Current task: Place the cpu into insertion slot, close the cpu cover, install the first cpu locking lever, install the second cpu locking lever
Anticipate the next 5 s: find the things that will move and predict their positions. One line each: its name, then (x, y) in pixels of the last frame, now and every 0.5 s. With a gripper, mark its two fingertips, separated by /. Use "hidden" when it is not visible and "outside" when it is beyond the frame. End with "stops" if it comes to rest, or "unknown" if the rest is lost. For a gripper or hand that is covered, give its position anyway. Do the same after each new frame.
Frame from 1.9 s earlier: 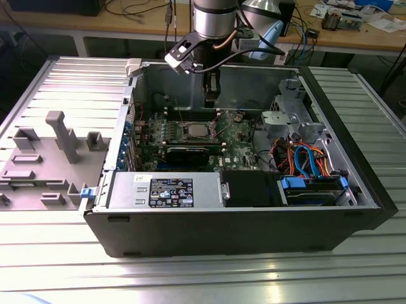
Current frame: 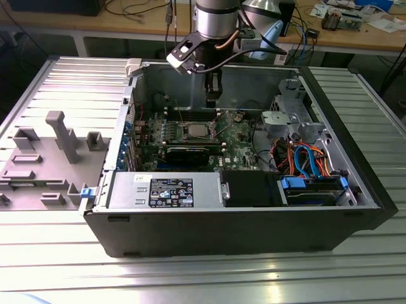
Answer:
gripper: (211, 109)/(211, 109) (211, 109)/(211, 109) (213, 109)/(213, 109) (216, 109)/(216, 109) (217, 109)/(217, 109) (217, 109)/(217, 109) (217, 109)/(217, 109) (220, 110)/(220, 109) stops

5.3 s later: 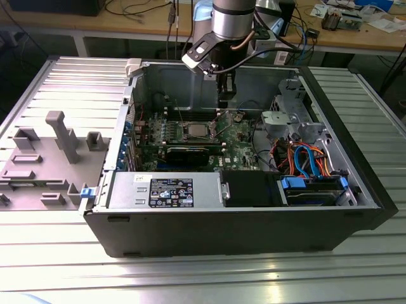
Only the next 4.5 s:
gripper: (222, 110)/(222, 109) (223, 110)/(223, 109) (225, 110)/(225, 110) (225, 110)/(225, 110) (225, 110)/(225, 110) (226, 110)/(226, 110) (227, 110)/(227, 110) (234, 111)/(234, 111) (237, 114)/(237, 114) (238, 118)/(238, 118)

